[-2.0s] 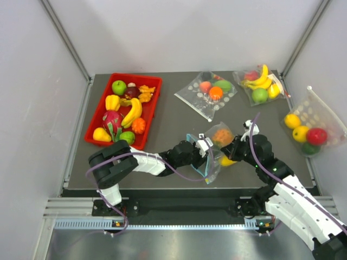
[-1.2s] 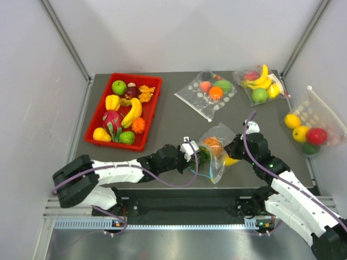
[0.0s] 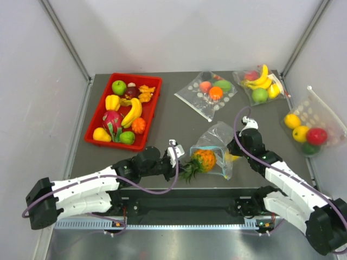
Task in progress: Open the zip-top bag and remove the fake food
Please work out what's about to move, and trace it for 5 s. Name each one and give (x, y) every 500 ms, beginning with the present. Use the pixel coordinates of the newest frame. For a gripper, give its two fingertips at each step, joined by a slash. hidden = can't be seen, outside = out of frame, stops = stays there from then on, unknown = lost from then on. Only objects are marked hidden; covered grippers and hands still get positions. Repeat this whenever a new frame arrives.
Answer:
clear zip-top bag with blue seal: (217, 148) (221, 145) (220, 144) (219, 144) (219, 145) (219, 146) (218, 146) (215, 143) (211, 140) stops
toy pineapple: (199, 164) (197, 156) (174, 115) (144, 96) (142, 85) (145, 88) stops
yellow toy mango: (234, 155) (231, 145) (232, 145) (232, 145) (232, 145) (232, 146) (231, 146) (228, 145) (222, 142) stops
robot's left gripper: (185, 169)/(185, 169) (182, 165)/(182, 165) (166, 132)/(166, 132) (140, 106)/(140, 106) (139, 94)/(139, 94) (134, 98)/(148, 101) (127, 89)/(144, 92) (167, 129)/(182, 139) (182, 150)/(194, 162) (188, 150)/(199, 162) (185, 149)/(197, 161)
robot's right gripper: (228, 145)/(228, 145) (232, 142)/(232, 142) (232, 140)/(232, 140) (231, 139)/(231, 139) (231, 141)/(231, 141) (231, 142)/(231, 142) (230, 142)/(230, 142) (224, 139)/(224, 139) (219, 134)/(219, 134) stops

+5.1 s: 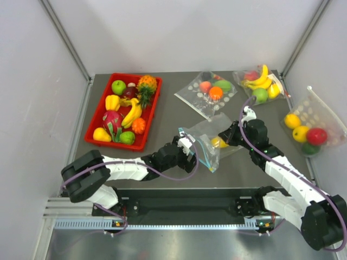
clear zip-top bag with blue seal: (211, 140) (212, 141) (212, 142) (212, 143) (213, 143) (213, 142) (213, 140) (214, 145) (216, 145) (216, 144) (214, 147)
yellow toy mango: (221, 142) (221, 144) (222, 144) (223, 144) (223, 141) (221, 137) (219, 135) (215, 136) (218, 136) (221, 132) (218, 134)
robot's left gripper: (186, 149)/(198, 161) (189, 145)/(201, 157) (189, 148)/(200, 159) (194, 144)/(206, 155) (194, 145)/(206, 157) (198, 146)/(209, 158) (202, 143)/(213, 156) (204, 139)/(215, 151) (207, 135)/(218, 147) (212, 139)/(213, 140) (207, 143)/(207, 143)
robot's right gripper: (219, 134)/(219, 134) (219, 135)/(219, 135) (220, 136)/(220, 136) (216, 138)/(226, 139) (225, 132)/(239, 135) (224, 136)/(230, 138) (224, 133)/(224, 133) (223, 145)/(223, 145) (222, 148)/(222, 148) (221, 149)/(221, 149) (222, 147)/(224, 147)

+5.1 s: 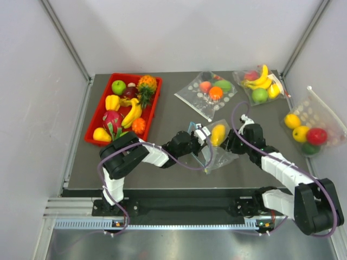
robot's left gripper: (208, 143)/(208, 143) (207, 143)/(208, 145) (209, 134)/(218, 147) (209, 131)/(219, 143) (210, 134)/(215, 141) (204, 139)/(209, 146) (202, 150)/(202, 150) (201, 147)/(205, 153) (204, 141)/(210, 149) (208, 140)/(213, 149) (207, 137)/(214, 149)
robot's right gripper: (221, 145)/(228, 147) (222, 129)/(232, 131) (223, 133)/(223, 133) (223, 134)/(223, 134) (223, 135)/(223, 135) (223, 136)/(223, 136) (227, 135)/(227, 135) (227, 133)/(227, 133) (221, 137)/(226, 138) (222, 140)/(222, 140) (219, 141)/(219, 141)

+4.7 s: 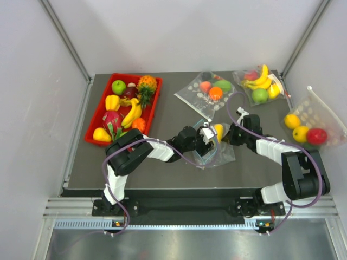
clear zip-top bag with blue seal: (215, 145) (212, 144) (211, 143) (214, 145) (215, 147) (214, 147) (215, 146) (217, 146) (221, 149) (223, 153) (224, 156)
yellow toy mango: (217, 134) (217, 133) (218, 133) (216, 134) (216, 136) (216, 137) (217, 141) (217, 145) (221, 148) (220, 153) (217, 157)
robot's left gripper: (208, 139)/(214, 148) (207, 136)/(214, 148) (209, 136)/(213, 143) (206, 139)/(210, 146) (204, 150)/(204, 150) (205, 148)/(206, 150) (205, 146)/(207, 150) (207, 145)/(211, 150) (214, 148)/(220, 156) (215, 144)/(226, 156) (216, 147)/(228, 158)
robot's right gripper: (222, 140)/(222, 140) (218, 142)/(218, 142) (218, 142)/(218, 142) (225, 138)/(225, 138) (228, 136)/(228, 136) (222, 129)/(236, 131) (216, 131)/(225, 133) (220, 133)/(220, 133) (222, 135)/(222, 135) (221, 141)/(221, 141) (224, 142)/(224, 142)

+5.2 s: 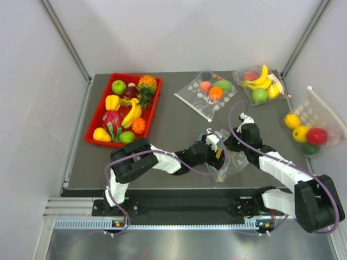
clear zip-top bag with blue seal: (225, 157) (226, 157) (217, 160) (209, 157) (212, 154) (211, 154) (210, 153) (209, 151) (207, 149) stops
yellow toy mango: (217, 158) (214, 161) (200, 164) (194, 158) (187, 153) (158, 126) (133, 105) (130, 106) (128, 107) stops
robot's left gripper: (215, 149)/(227, 159) (217, 152)/(226, 159) (204, 155)/(213, 163) (194, 150)/(203, 158) (186, 147)/(196, 155) (173, 116)/(185, 121) (125, 94)/(137, 92) (118, 106)/(130, 104) (112, 106)/(129, 101) (109, 106)/(128, 102) (107, 112)/(127, 108)
robot's right gripper: (224, 143)/(224, 143) (225, 142)/(225, 142) (228, 146)/(228, 146) (225, 147)/(225, 147) (233, 144)/(233, 144) (228, 143)/(239, 145) (228, 138)/(246, 140) (230, 141)/(247, 142) (229, 142)/(247, 143) (231, 134)/(250, 134) (237, 125)/(256, 125)

